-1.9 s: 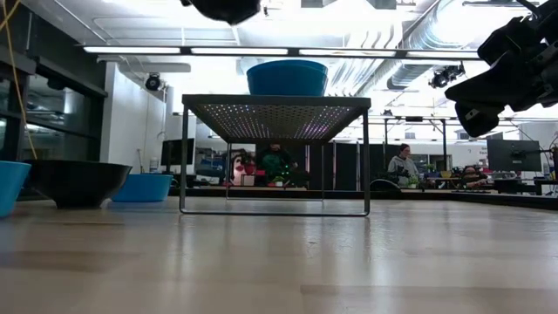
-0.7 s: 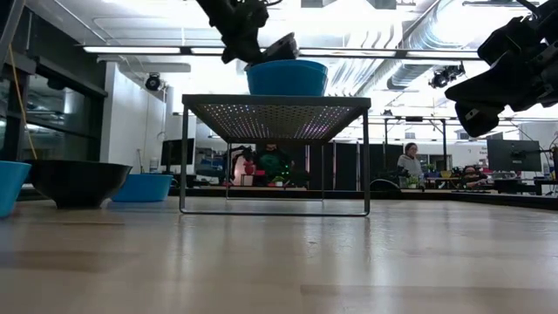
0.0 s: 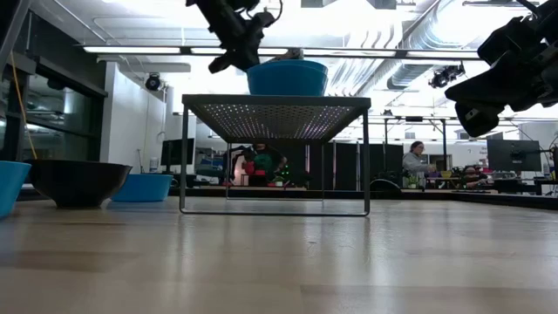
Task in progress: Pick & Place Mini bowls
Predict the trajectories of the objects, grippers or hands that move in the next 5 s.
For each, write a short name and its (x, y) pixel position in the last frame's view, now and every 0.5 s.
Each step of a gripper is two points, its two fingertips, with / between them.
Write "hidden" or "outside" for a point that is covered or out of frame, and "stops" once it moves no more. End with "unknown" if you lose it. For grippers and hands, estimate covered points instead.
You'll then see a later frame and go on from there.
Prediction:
robot's left gripper: (261, 77)/(261, 77) (258, 82)/(259, 82) (257, 89)/(258, 89) (252, 93)/(252, 93) (253, 93)/(256, 90) (260, 94)/(264, 91) (263, 95)/(266, 92) (266, 94)/(271, 87) (262, 98)/(275, 84) (267, 91)/(280, 76) (258, 80)/(268, 69)

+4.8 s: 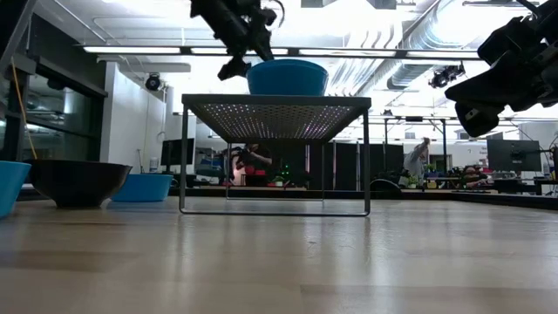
robot's left gripper: (264, 84)/(275, 70) (259, 72)/(263, 66) (271, 54)/(272, 51) (258, 68)/(256, 64) (262, 75)/(259, 72) (263, 81)/(260, 78) (261, 87)/(258, 85) (256, 82)/(254, 74) (194, 79)/(190, 71) (111, 83)/(106, 72) (51, 108)/(54, 92)

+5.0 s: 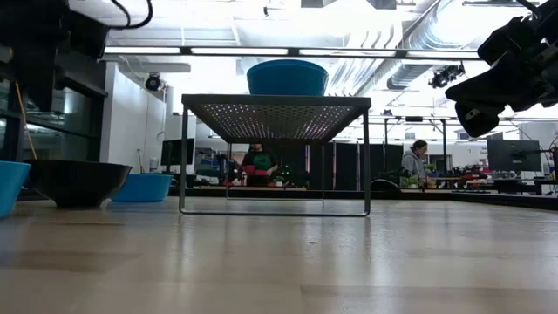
blue bowl: (4, 188) (4, 188) (4, 188) (4, 188) (10, 189) (28, 165) (59, 19) (160, 4) (215, 26) (269, 47) (279, 56)
robot's left gripper: (51, 108)/(54, 92) outside/(6, 121) outside outside outside outside (57, 25)/(57, 25) (153, 13)/(153, 13) (237, 31)/(237, 31) (261, 48)/(261, 48) (266, 62)/(266, 62)

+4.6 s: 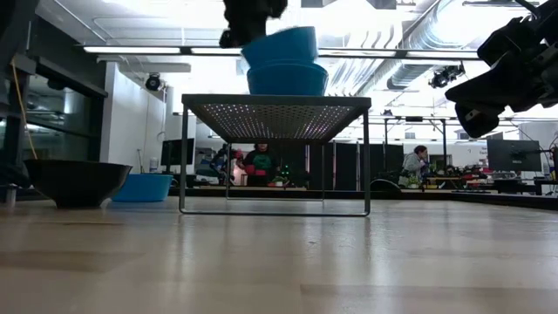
blue bowl: (280, 51) (278, 57) (277, 62) stops
blue bowl: (288, 79) (283, 78) (278, 77) stops
robot's left gripper: (263, 57)/(263, 57) (264, 63)/(264, 63) (258, 67)/(258, 67) (263, 73)/(264, 71) (256, 60)/(256, 59) (211, 50)/(215, 42) (115, 84)/(116, 71) (80, 130)/(51, 121) (66, 163)/(25, 160) (70, 173)/(33, 174) (63, 177)/(40, 178)

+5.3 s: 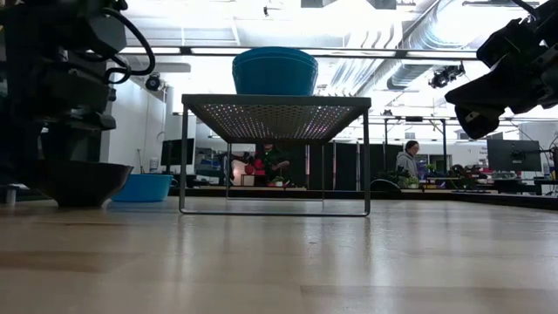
black bowl: (79, 183) (86, 179) (106, 147) (137, 97) (174, 62) (220, 51) (247, 47) hidden hidden hidden hidden
robot's left gripper: (62, 177)/(40, 178) (61, 174)/(59, 174) (70, 148)/(70, 148) (108, 86)/(107, 86) (156, 61)/(155, 61) (194, 53)/(193, 53) (242, 57)/(242, 57) (259, 72)/(259, 72) (263, 82)/(262, 83) stops

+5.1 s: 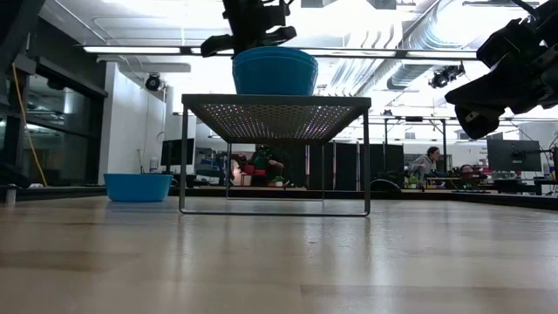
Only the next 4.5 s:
robot's left gripper: (265, 86)/(264, 86) (263, 86)/(262, 86) (265, 85)/(261, 87) (266, 85)/(262, 86) (269, 79)/(257, 83) (270, 74)/(258, 78) (270, 72)/(259, 76) (270, 68)/(259, 72) (267, 62)/(255, 66) (263, 56)/(255, 59)

